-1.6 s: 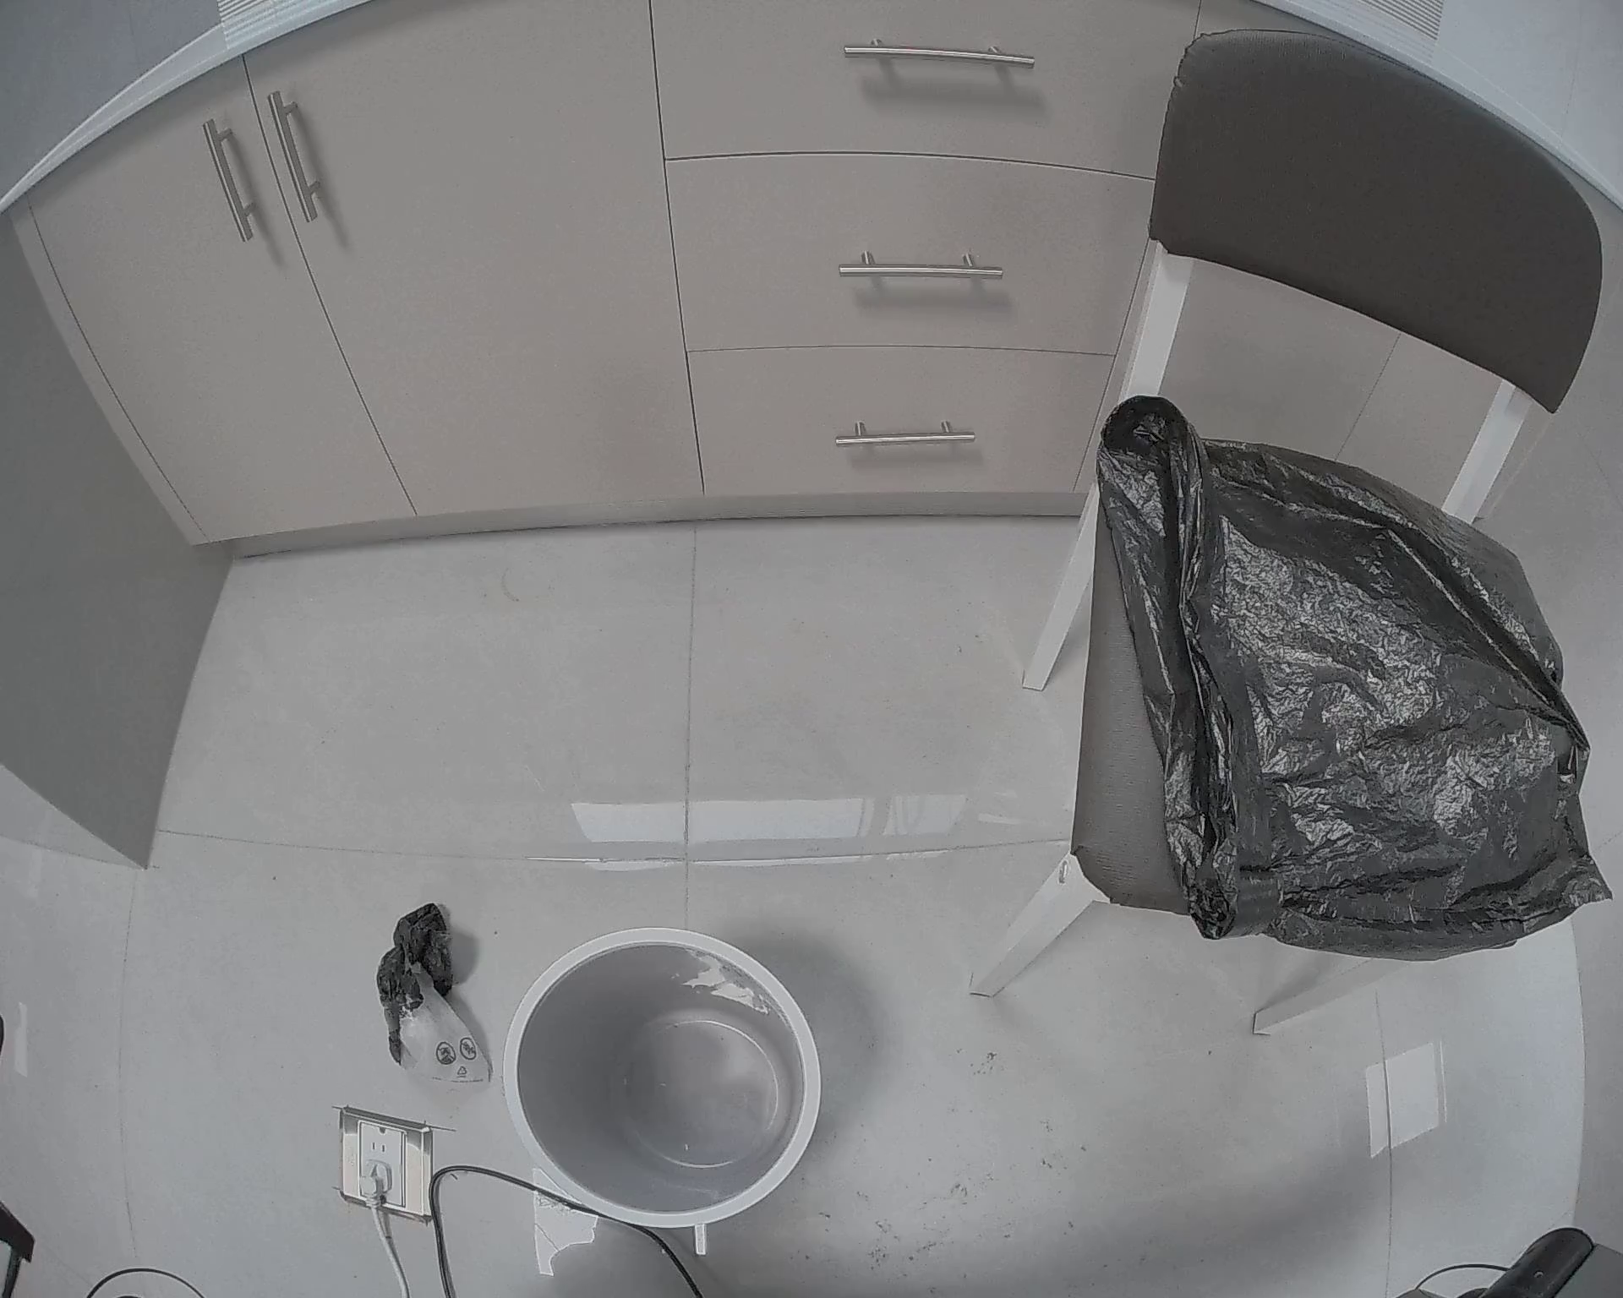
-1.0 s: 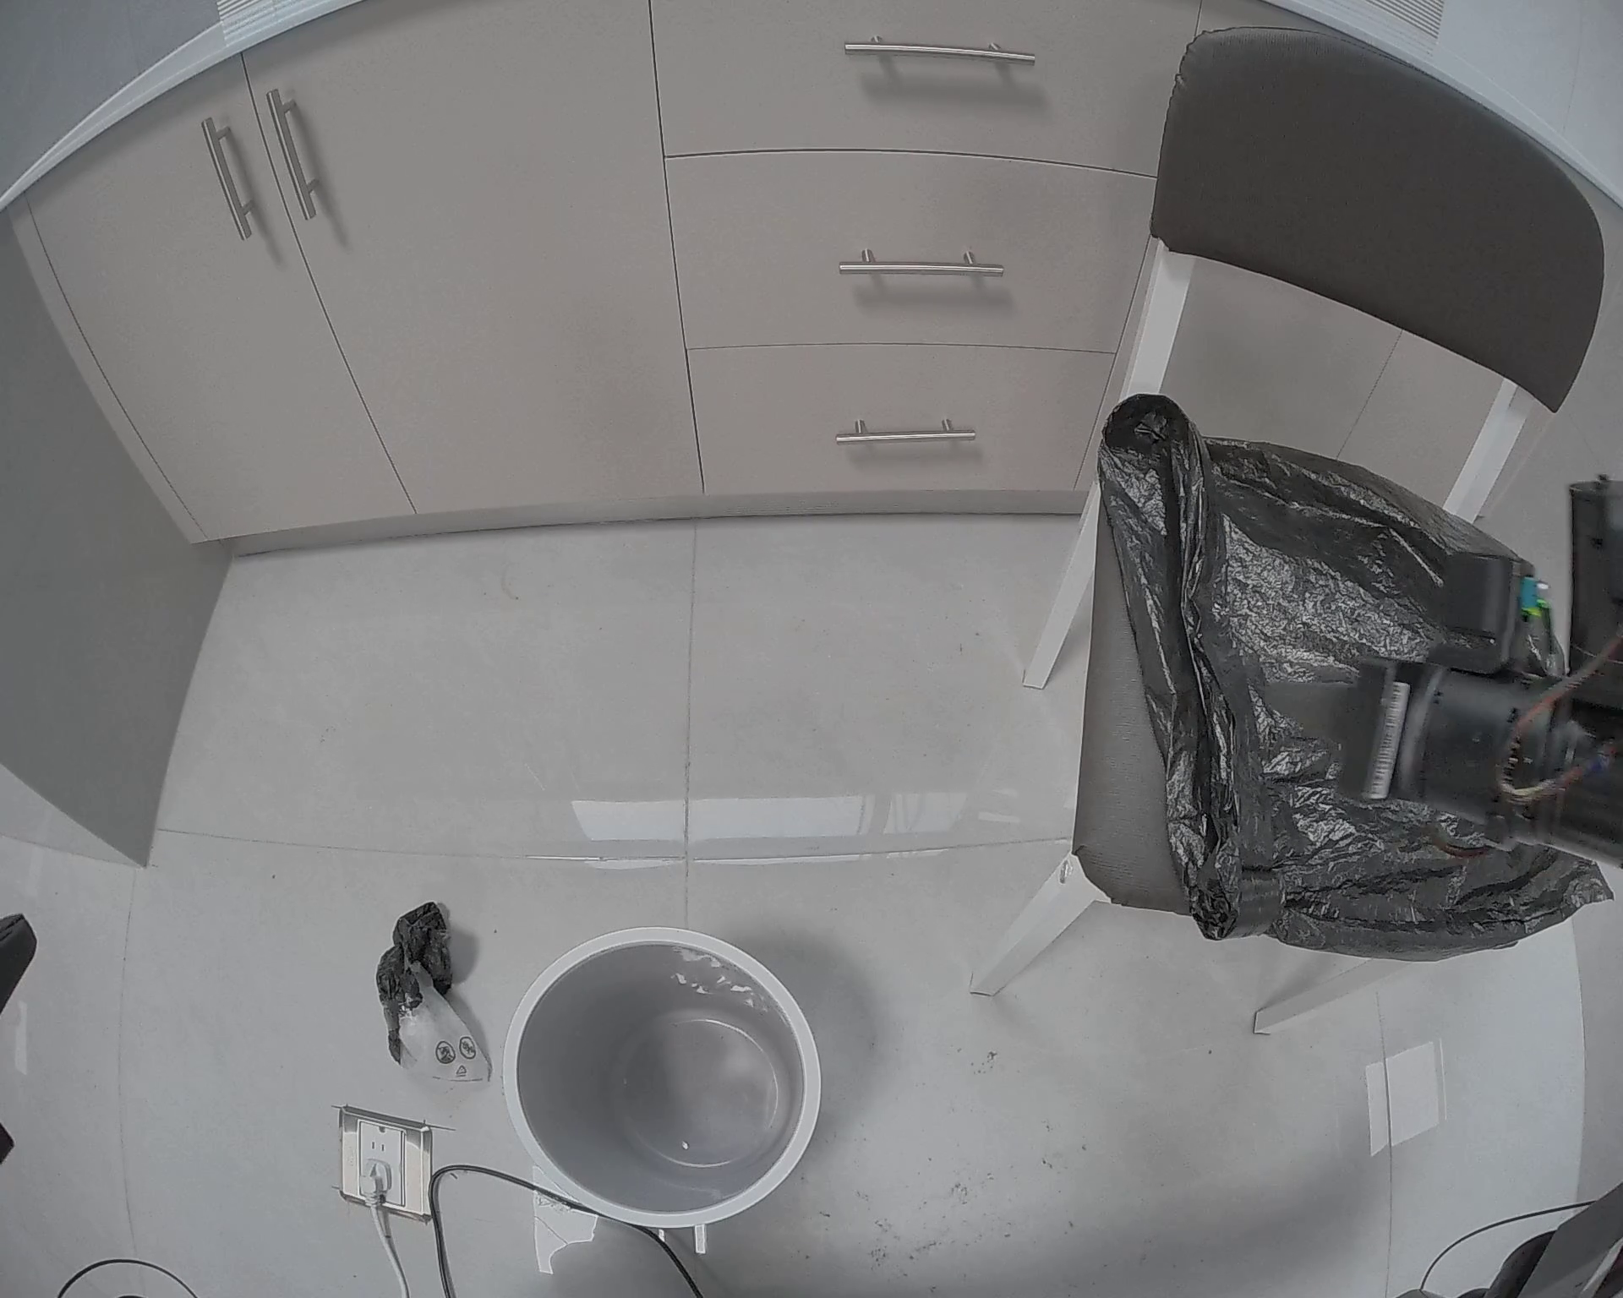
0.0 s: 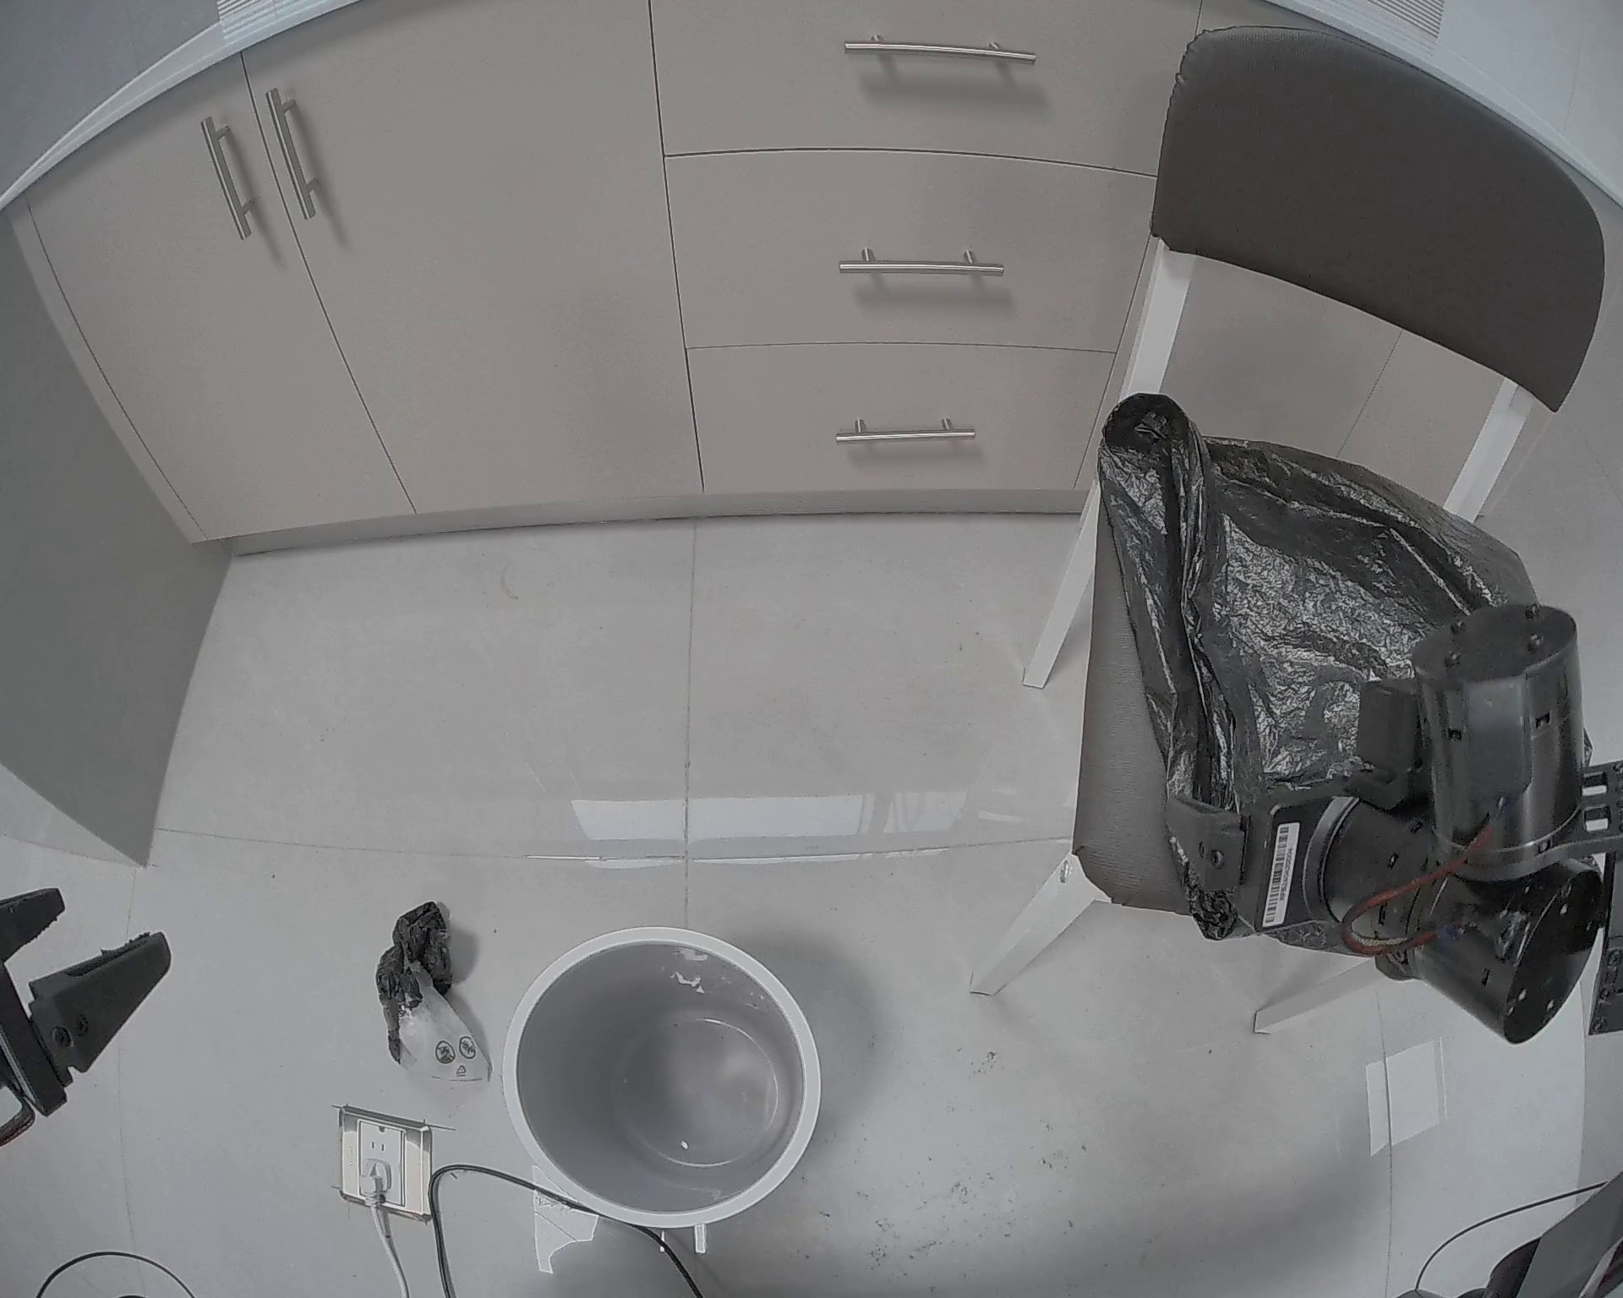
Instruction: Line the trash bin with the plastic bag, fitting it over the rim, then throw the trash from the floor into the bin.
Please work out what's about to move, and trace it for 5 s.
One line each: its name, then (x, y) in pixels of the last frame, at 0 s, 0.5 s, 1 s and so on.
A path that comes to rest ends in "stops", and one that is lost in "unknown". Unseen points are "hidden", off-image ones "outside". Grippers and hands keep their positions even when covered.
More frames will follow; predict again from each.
black plastic bag: (1334, 692) (1334, 692) (1334, 692) (1334, 692) (1338, 696) (1311, 722) (1258, 807) (1254, 915) (1253, 880) (1227, 877) (1243, 913)
robot's left gripper: (69, 941) (98, 941) (105, 928) (105, 926) (112, 917) (108, 912) (118, 878) (222, 872) (409, 790) (600, 777) (687, 810)
robot's right gripper: (1279, 797) (1291, 848) (1290, 823) (1278, 811) (1263, 820) (1211, 802) (1261, 830) (1408, 856) (1489, 666) (1557, 628) outside

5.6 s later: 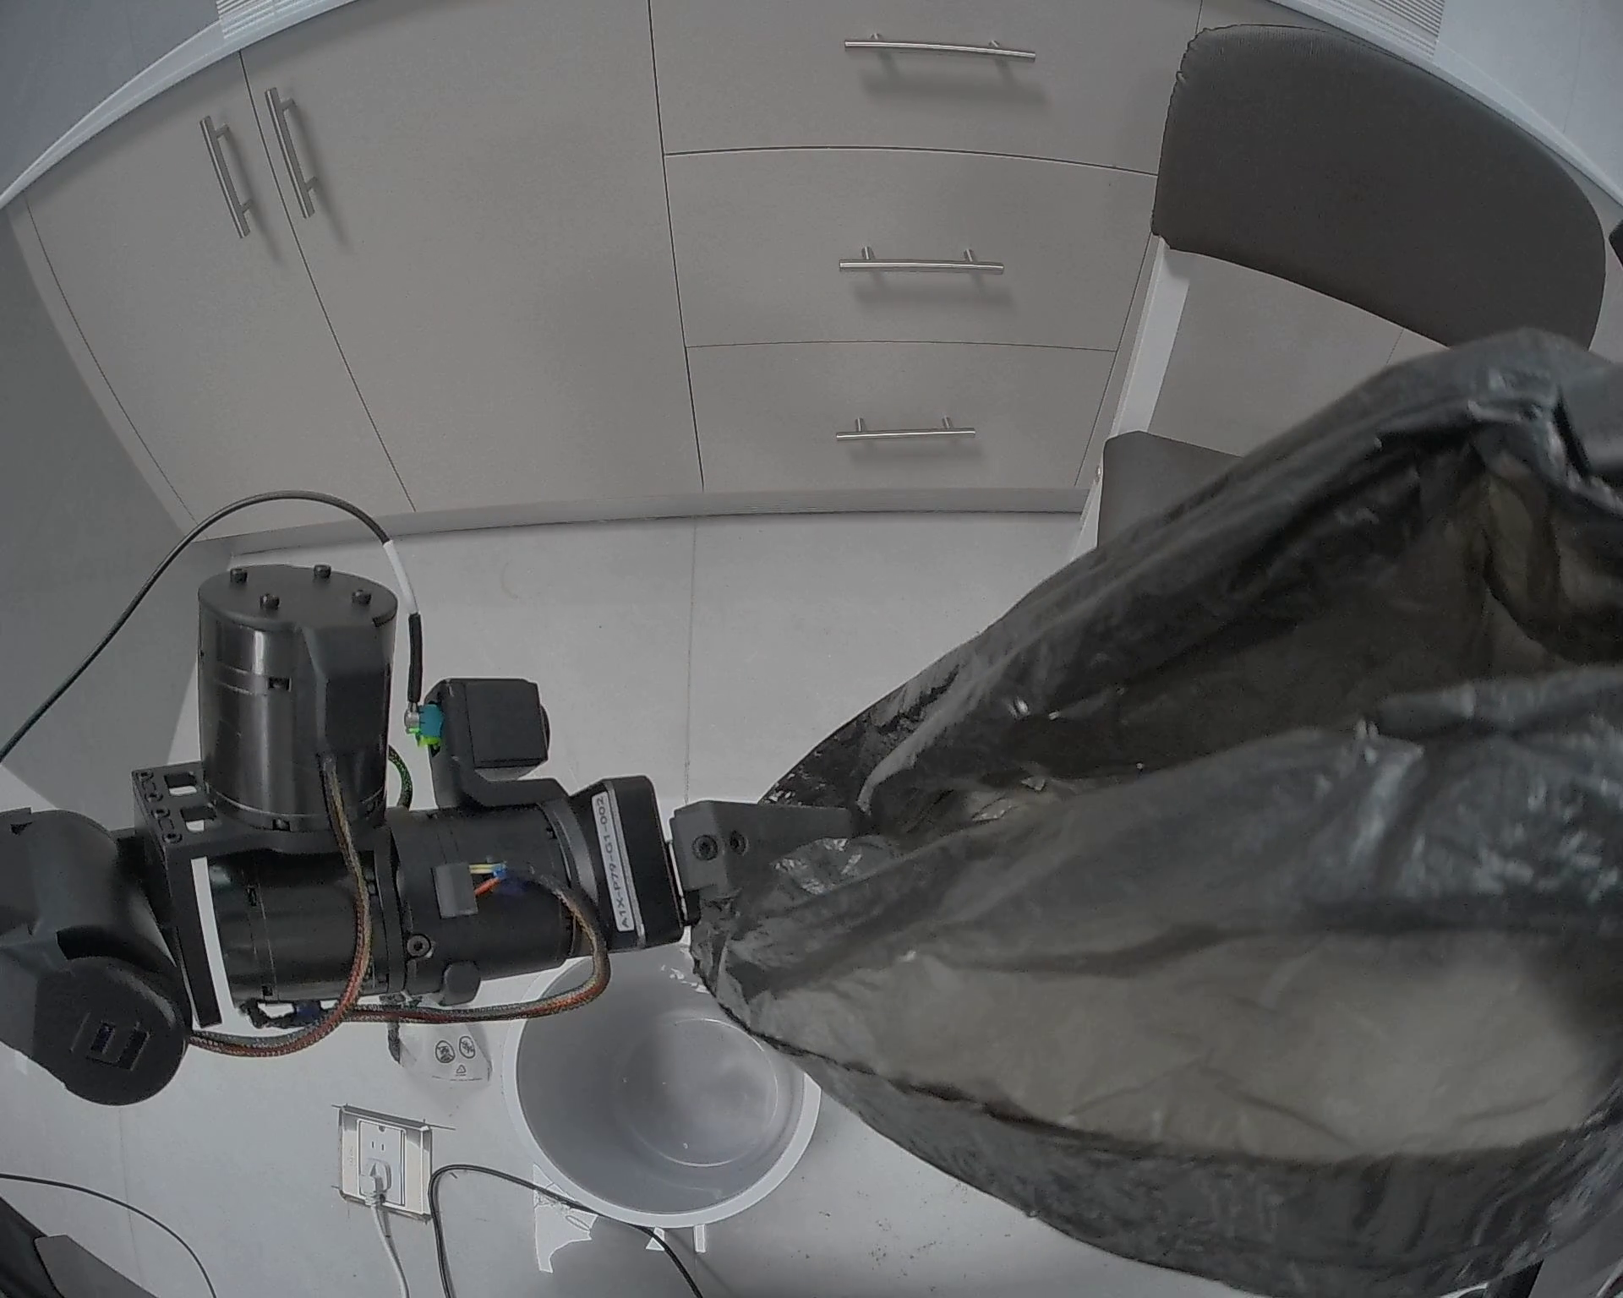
black plastic bag: (1243, 842) (1248, 799) (1253, 755) (1248, 750) (1243, 745) (1238, 740) (1247, 732) (1253, 733) (1243, 748) (1162, 777) (988, 855)
robot's left gripper: (726, 857) (734, 877) (771, 886) (806, 901) (824, 892) (775, 838) (802, 850) (843, 893) (856, 928) (753, 876) (413, 916)
robot's right gripper: outside (1585, 324) (1605, 295) outside outside (1559, 258) (1566, 244) (1556, 234) (1529, 241) (1450, 295) (1436, 367)

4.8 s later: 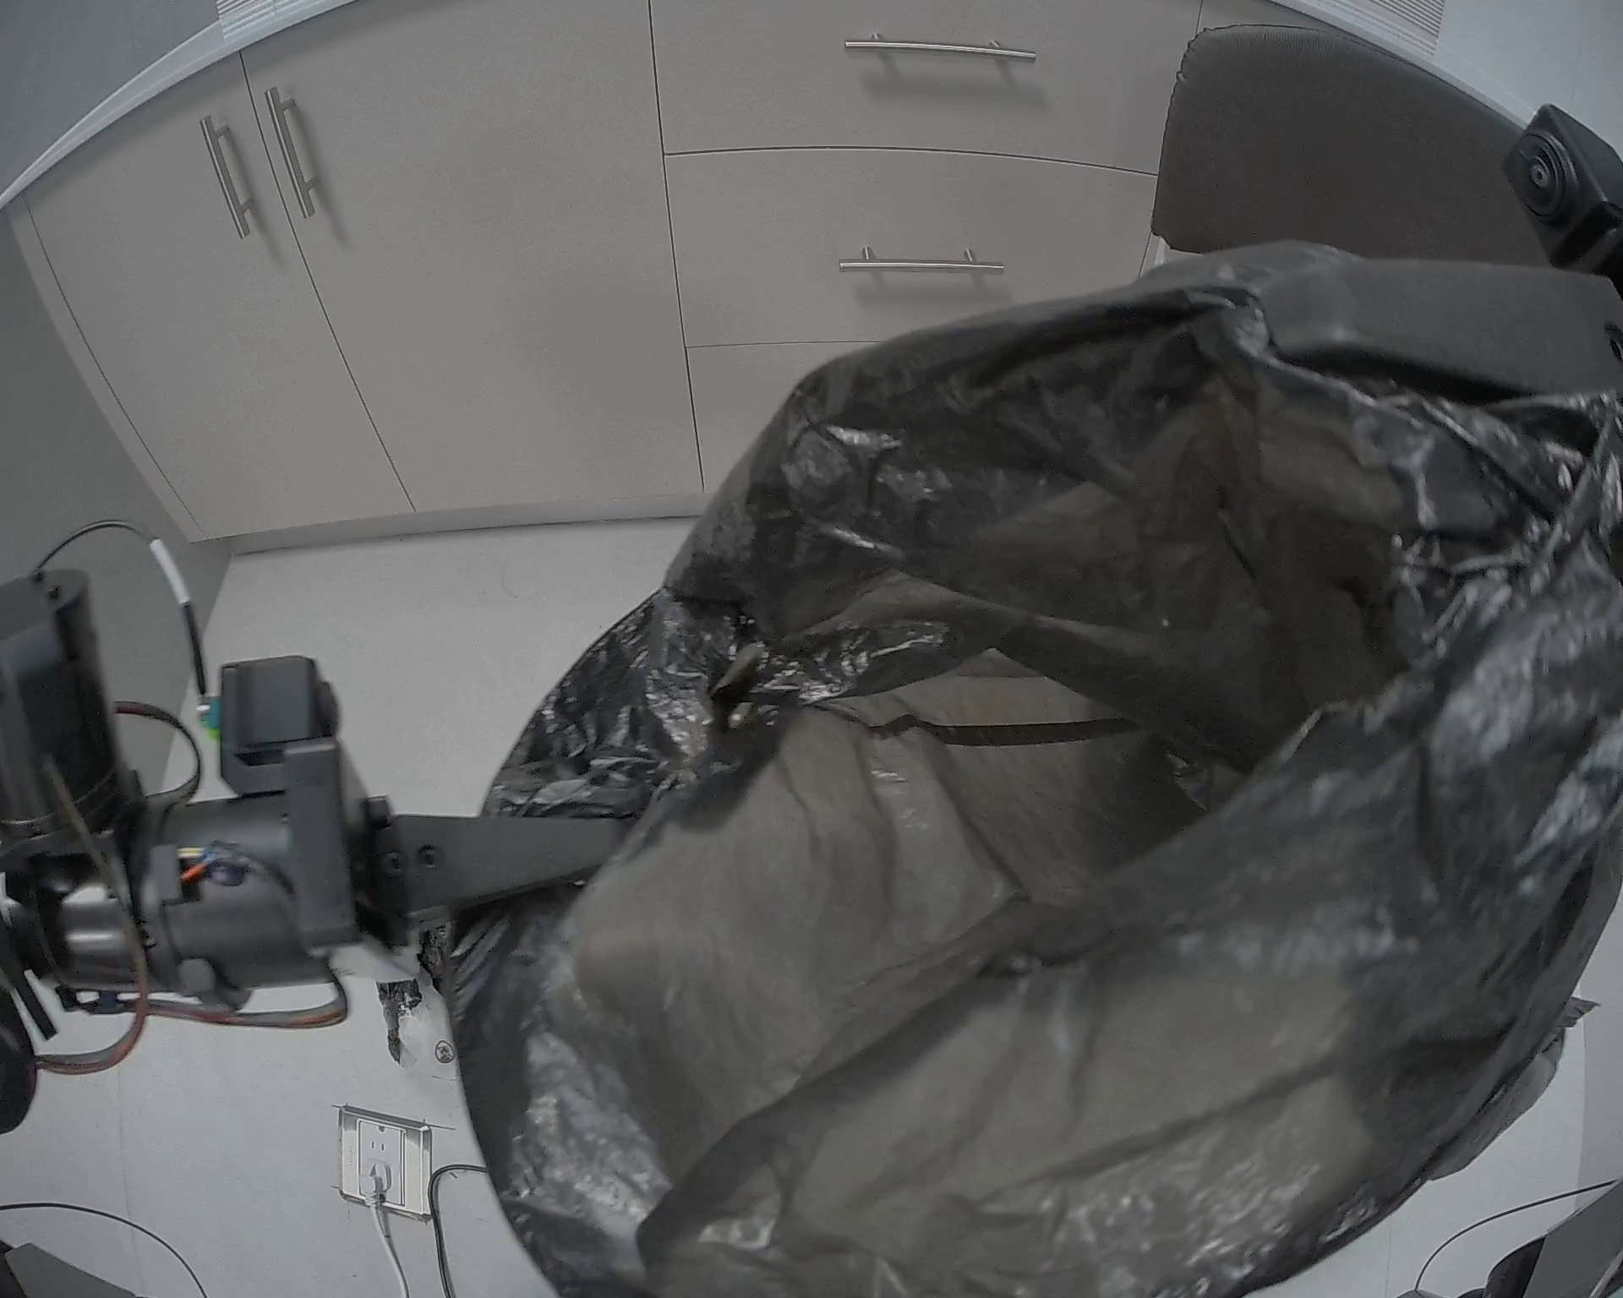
black plastic bag: (1065, 801) (871, 935) (758, 1009) (699, 1043) (639, 1077) (585, 1081) (554, 1110) (479, 1113) (426, 1090) (506, 1077) (556, 1062)
robot's left gripper: (563, 852) (282, 994) (310, 1006) (368, 996) (349, 999) (311, 1003) (302, 1060) (250, 1074) (224, 1047) (302, 978) (343, 941)
robot's right gripper: (1396, 338) (1359, 749) (940, 1008) (757, 1177) outside outside outside outside outside (516, 1177) (617, 1058)

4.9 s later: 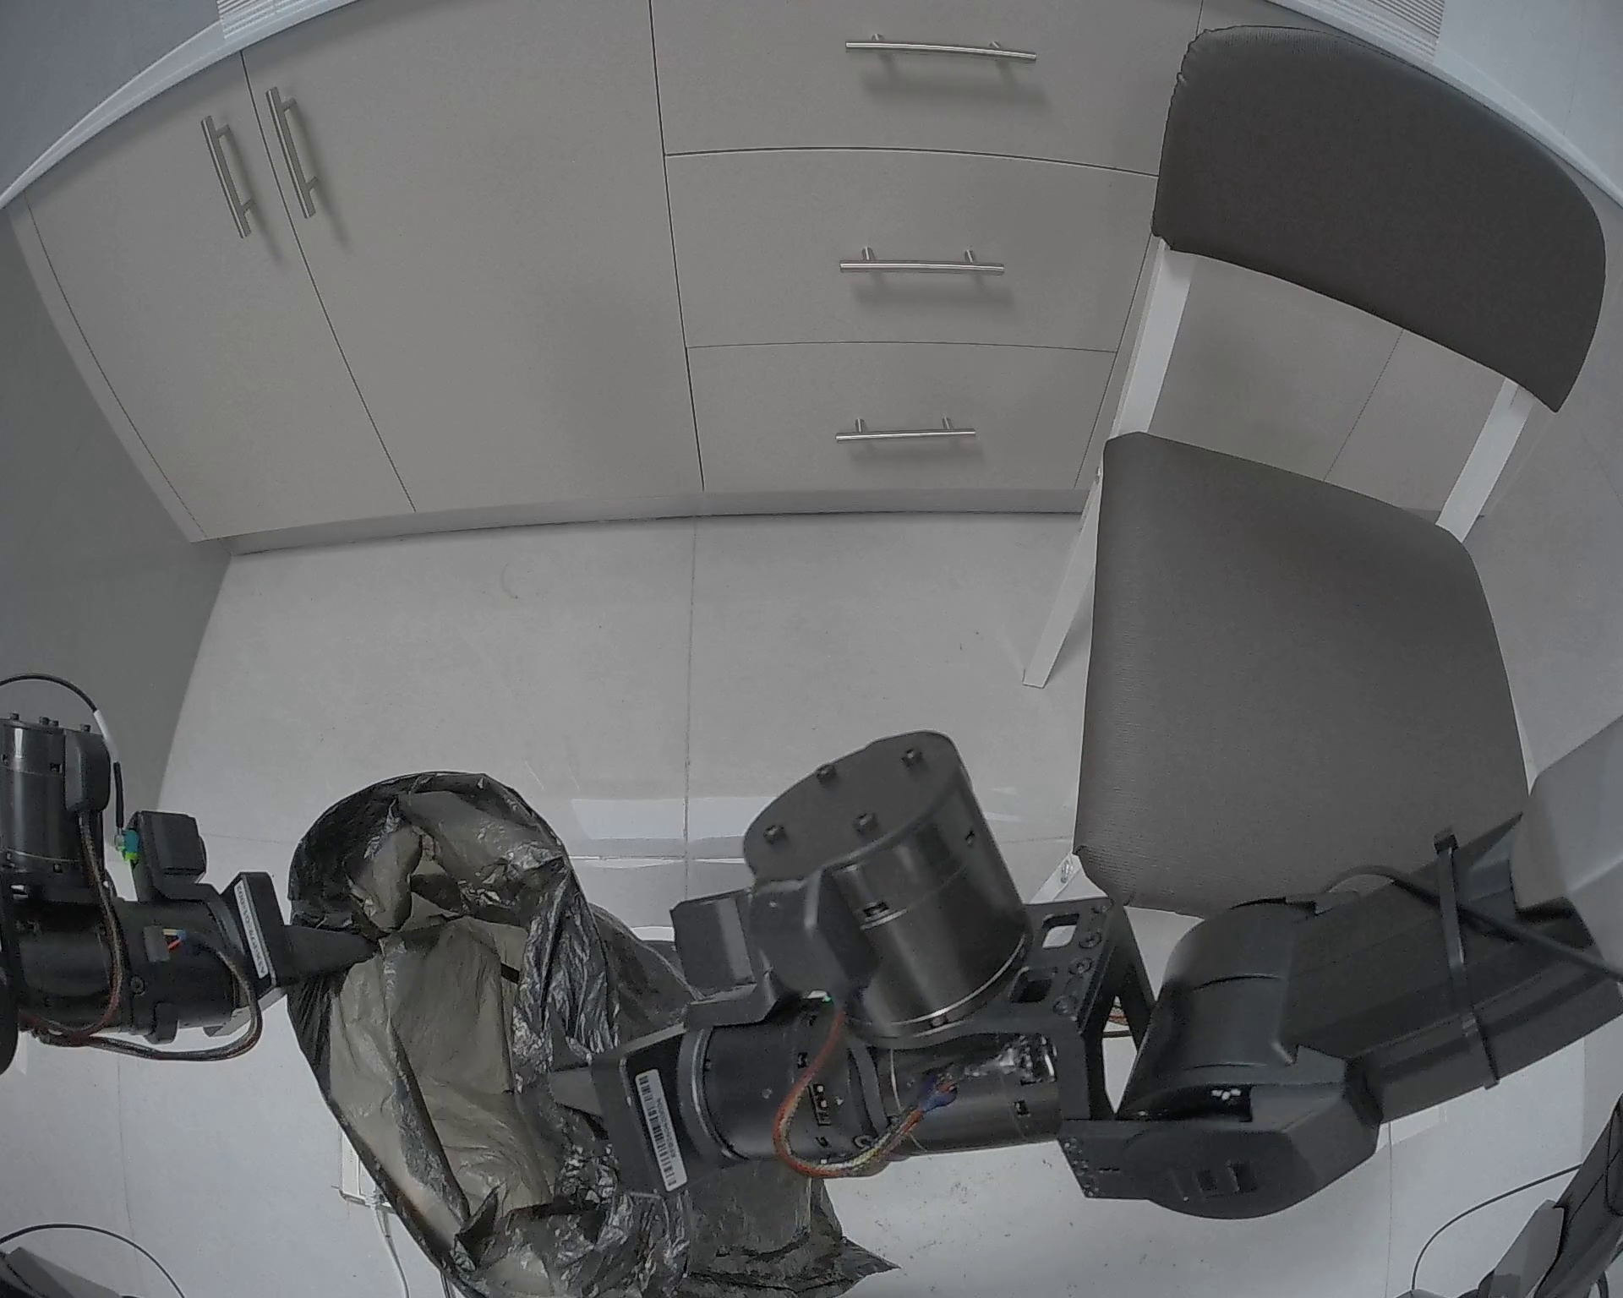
black plastic bag: (545, 1065) (599, 1050) (621, 1065) (636, 1076) (647, 1086) (665, 1092) (687, 1095) stops
robot's left gripper: (333, 954) (401, 966) (414, 1005) (441, 1016) (445, 1030) (446, 1059) (445, 1074) (500, 1034) (542, 1055) (563, 1072) (629, 1055)
robot's right gripper: (595, 1081) (697, 1031) (677, 1042) (693, 1064) (715, 1071) (720, 1078) (719, 1088) (680, 1058) (639, 982) (621, 975) (614, 966)

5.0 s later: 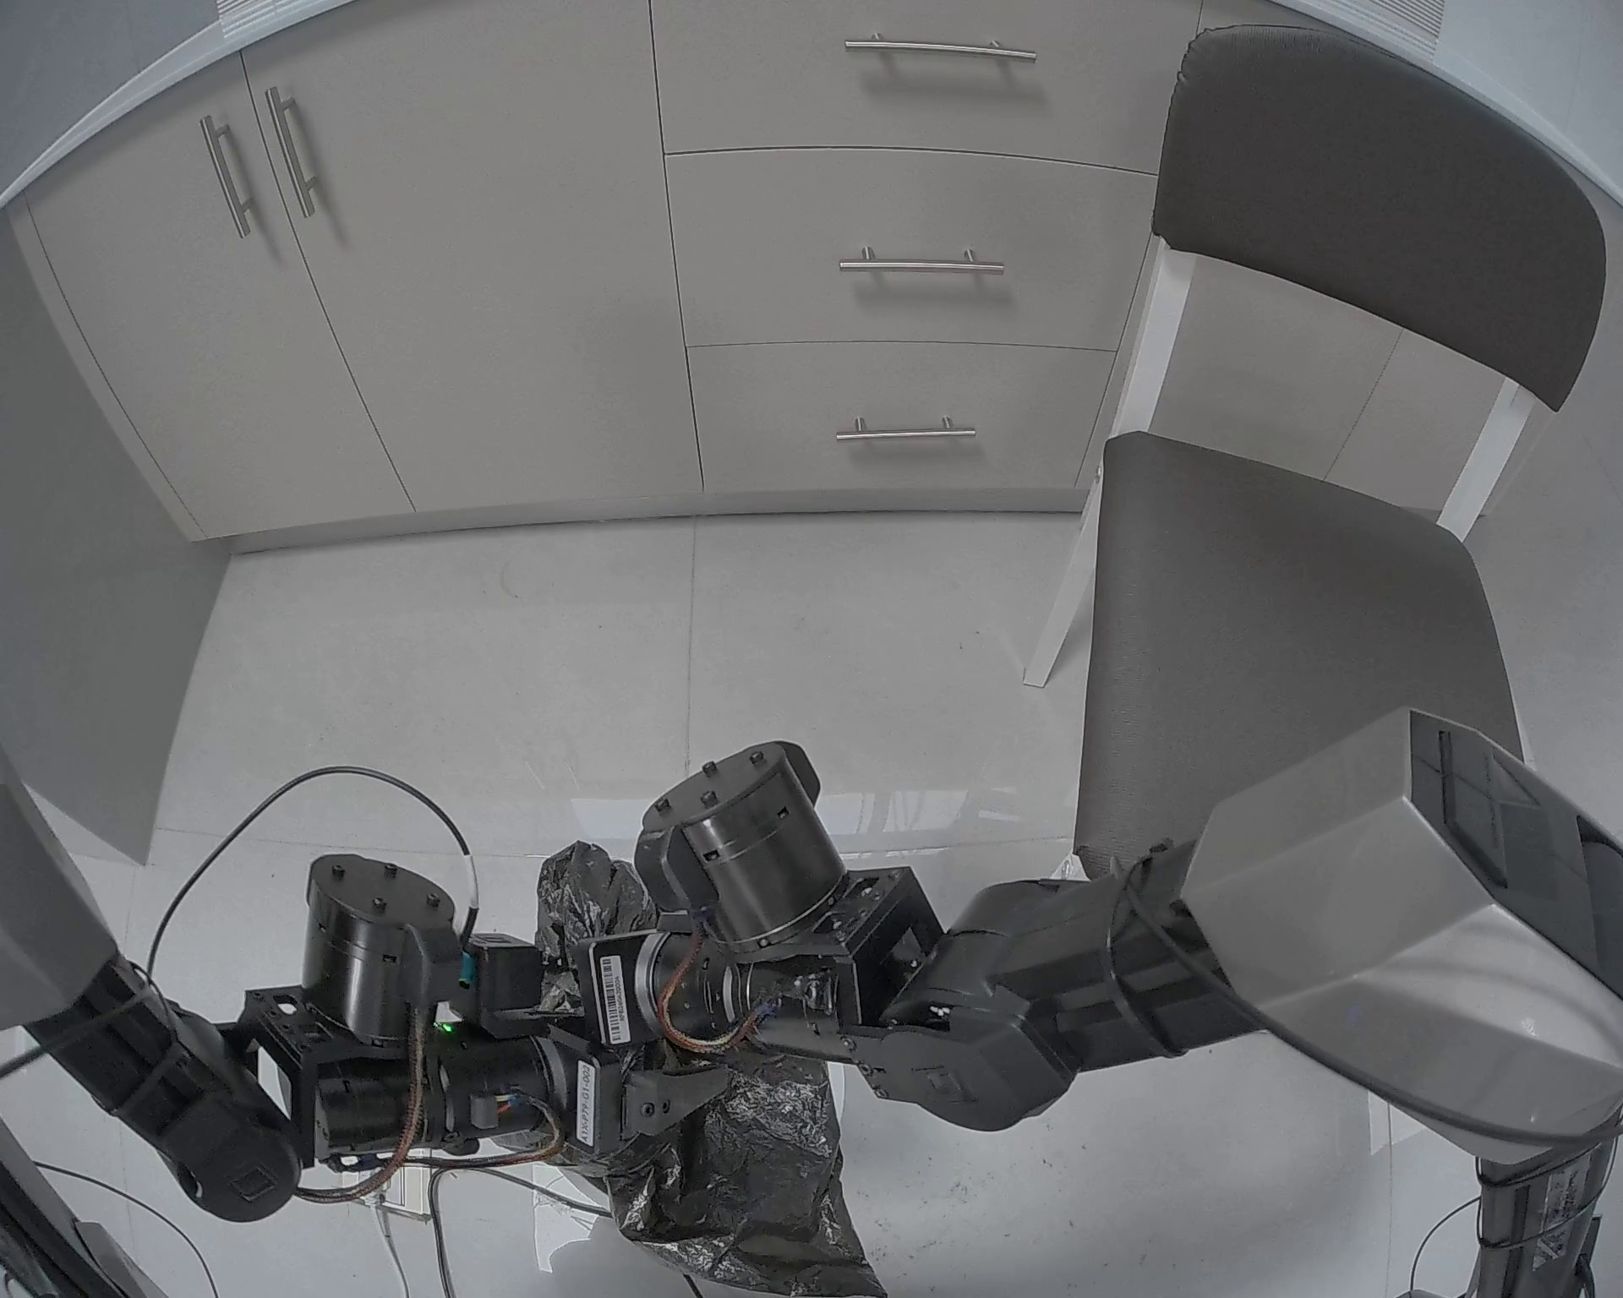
black plastic bag: (687, 1085) (691, 1085) (695, 1086) (692, 1081) (678, 1065) (665, 1048) (660, 1037) (661, 1029) (662, 1022) (664, 1007) (664, 989)
robot's left gripper: (629, 1055) (649, 1087) (648, 1083) (632, 1071) (627, 1033) (565, 944) (561, 926) (544, 947) (575, 936) (588, 912) (586, 907)
robot's right gripper: (614, 966) (613, 960) (613, 957) (625, 971) (666, 919) (819, 994) (844, 962) (782, 1123) (680, 1244) (571, 1214) (605, 1111)

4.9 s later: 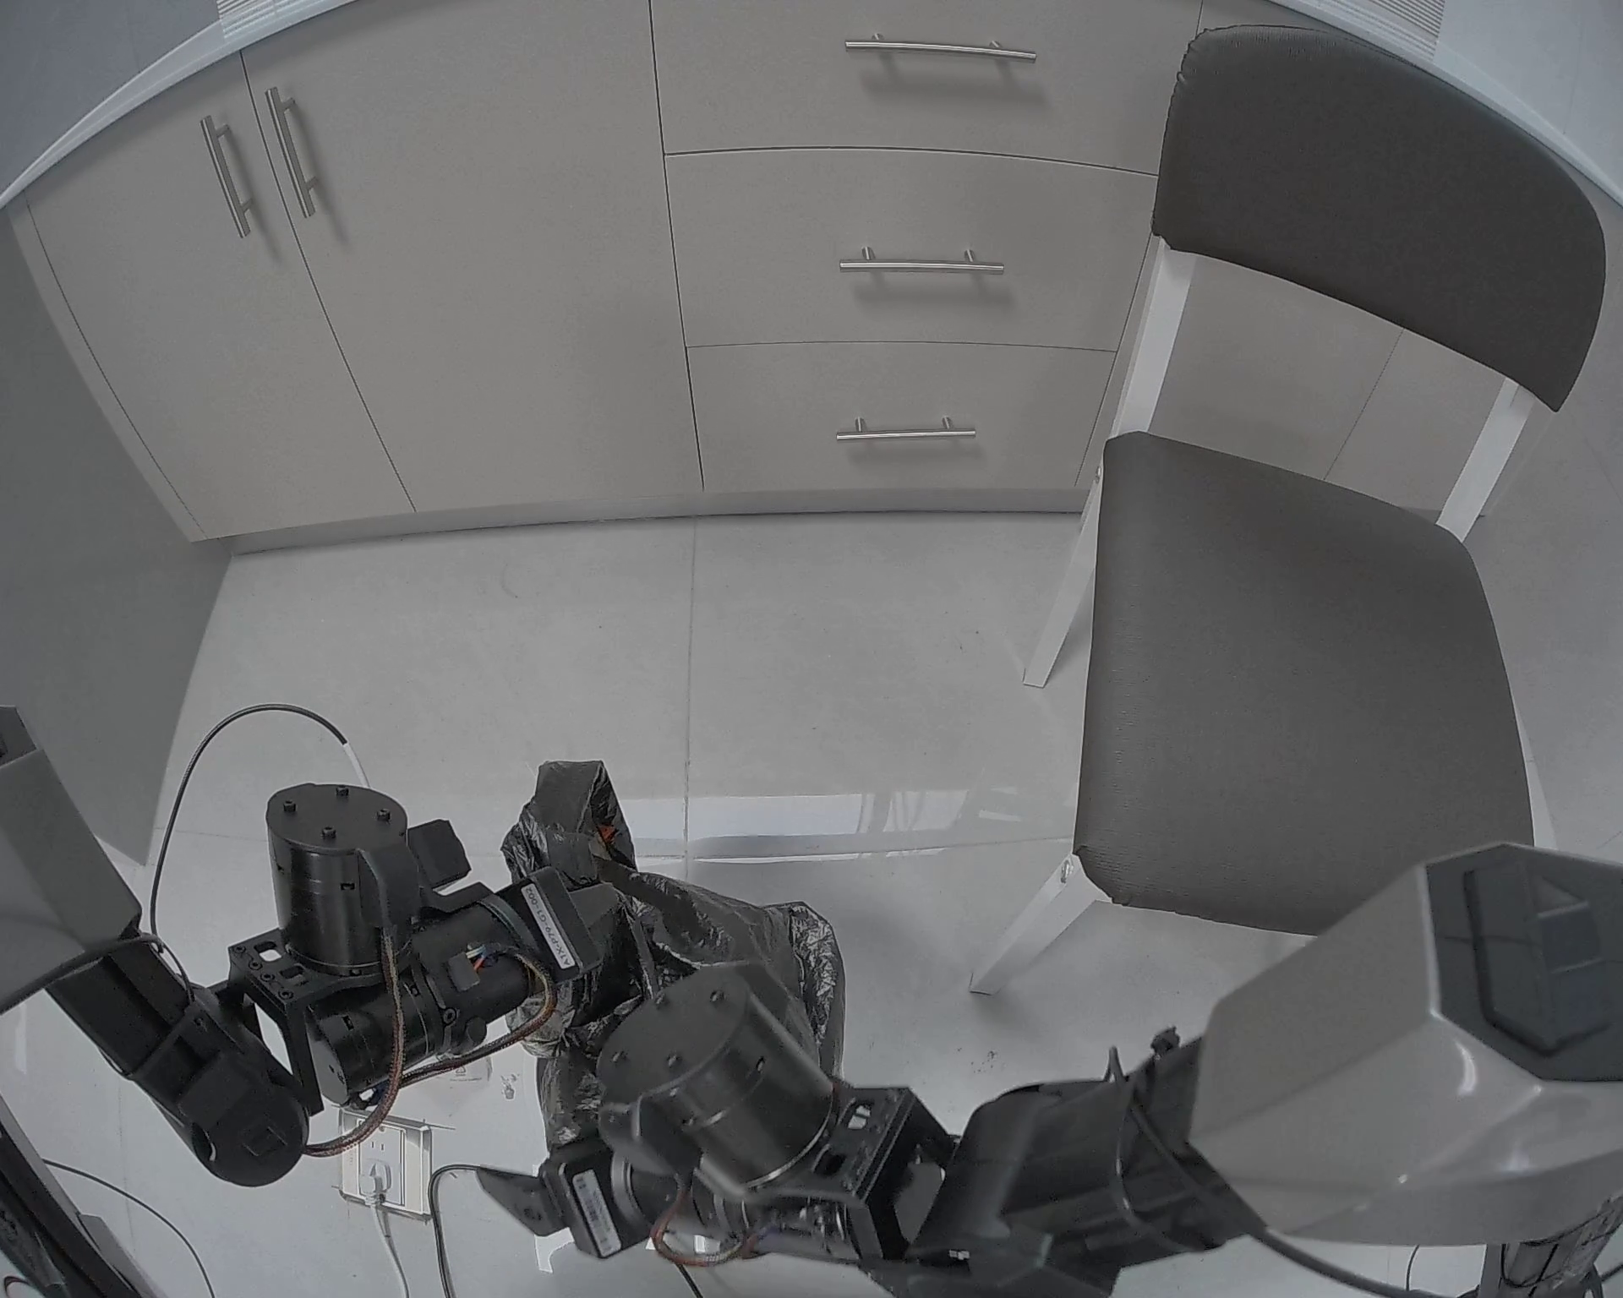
black plastic bag: (664, 994) (663, 970) (664, 957) (668, 959) (669, 961) (674, 968) (677, 975) (671, 973) (664, 972) (670, 980) (688, 994)
robot's left gripper: (587, 907) (587, 904) (588, 907) (592, 914) (592, 915) (593, 914) (595, 909) (586, 906) (580, 910) (584, 924) (630, 964)
robot's right gripper: (582, 1150) (651, 1073) (671, 1078) (688, 1076) (682, 1067) (751, 1042) (767, 1015) (703, 1059) (696, 1064) (710, 1068) (816, 1008)

